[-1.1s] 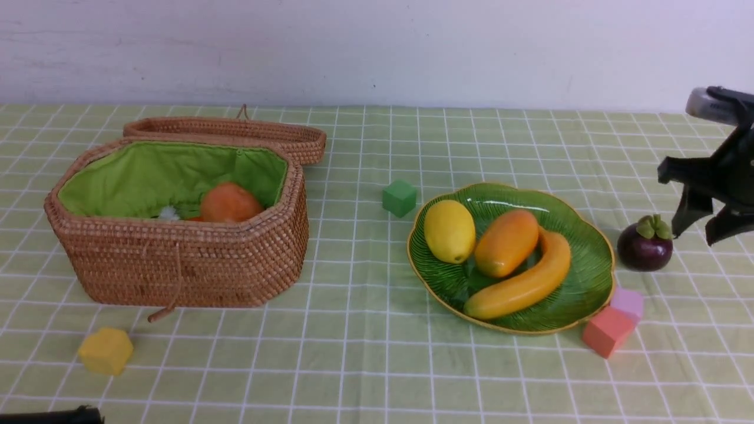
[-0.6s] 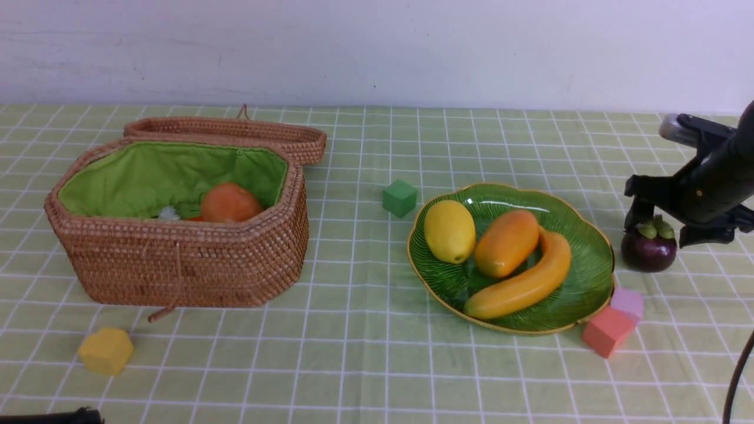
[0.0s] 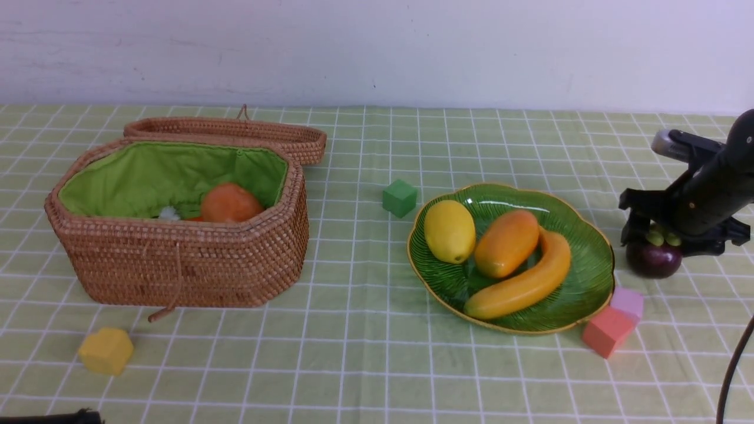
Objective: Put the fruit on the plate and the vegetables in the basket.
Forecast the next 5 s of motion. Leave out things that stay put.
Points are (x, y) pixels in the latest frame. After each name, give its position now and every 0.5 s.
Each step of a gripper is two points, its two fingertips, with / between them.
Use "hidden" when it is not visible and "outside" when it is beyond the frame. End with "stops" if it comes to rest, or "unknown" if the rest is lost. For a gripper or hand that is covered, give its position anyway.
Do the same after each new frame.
dark purple mangosteen: (654, 254) (645, 249) (623, 229) (602, 243) (582, 268) (568, 285) stops
robot's left gripper: outside outside outside outside outside outside (4, 408)/(4, 408) outside outside stops
robot's right gripper: (623, 238)/(669, 251) (624, 242)/(667, 254) (614, 196)/(662, 204) (547, 237)/(592, 238) (546, 245)/(601, 247) (681, 182)/(701, 181) outside outside outside outside outside

